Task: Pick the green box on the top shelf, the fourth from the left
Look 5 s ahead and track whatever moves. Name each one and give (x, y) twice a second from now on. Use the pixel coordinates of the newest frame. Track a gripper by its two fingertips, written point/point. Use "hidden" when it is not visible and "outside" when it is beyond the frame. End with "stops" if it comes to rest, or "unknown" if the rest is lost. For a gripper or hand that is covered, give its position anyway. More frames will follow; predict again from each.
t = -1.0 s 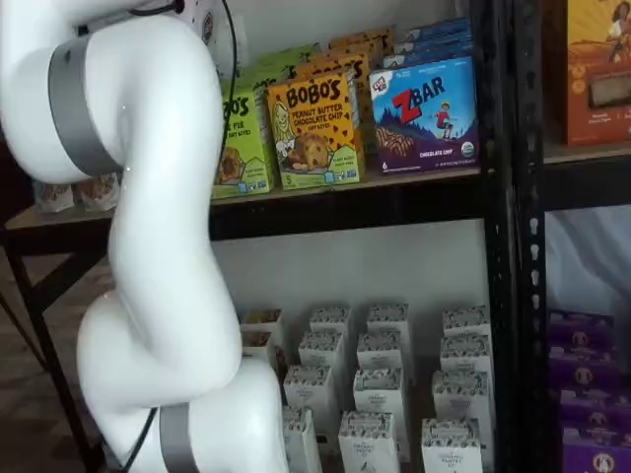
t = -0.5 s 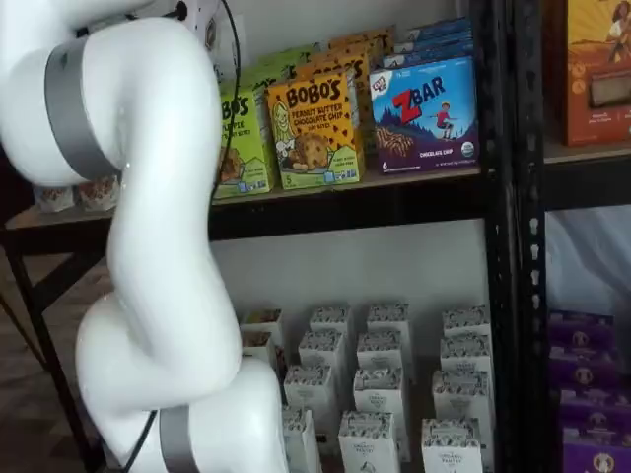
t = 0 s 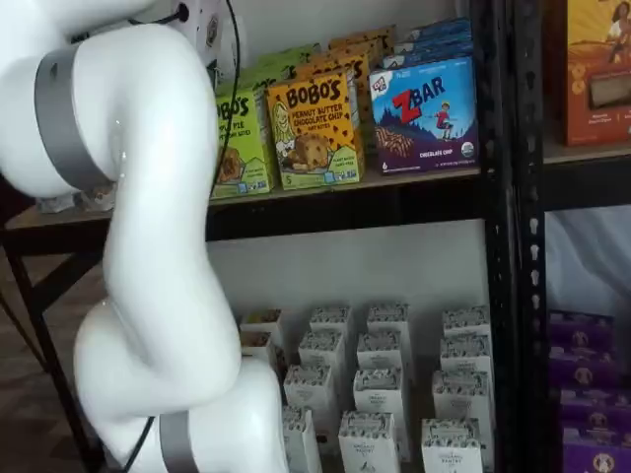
white gripper with black fingers: (187, 127)/(215, 110) (199, 118)/(225, 103) (213, 113)/(236, 100) (223, 114)/(245, 102) (227, 119)/(248, 107) (227, 125)/(248, 112) (228, 129)/(247, 117) (228, 130)/(243, 119) (228, 130)/(239, 121) stops

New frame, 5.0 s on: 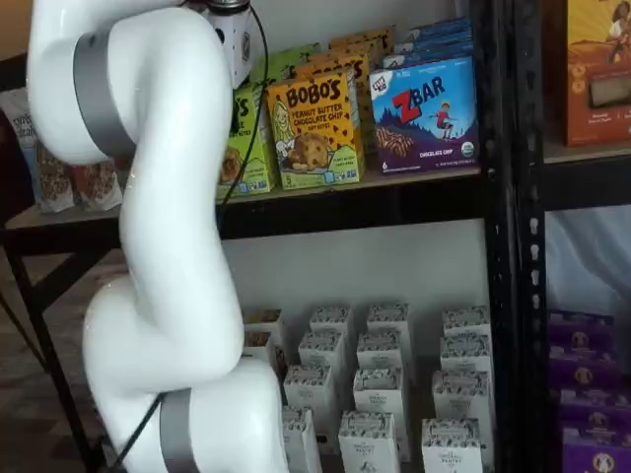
green Bobo's apple pie box: (233, 143) (233, 143) (232, 142) (231, 141) (231, 140) (228, 137) (222, 130) (216, 126) (212, 127) (210, 132) (211, 140)
white gripper with black fingers: (228, 129)/(237, 123) (228, 129)/(237, 123) (227, 128)/(236, 122) (226, 127)/(235, 121) (226, 126)/(235, 120) (223, 123)/(232, 117) (217, 116)/(226, 110) (211, 111)/(221, 105) (207, 112)/(218, 106) (207, 119)/(218, 112) (210, 128)/(221, 121)

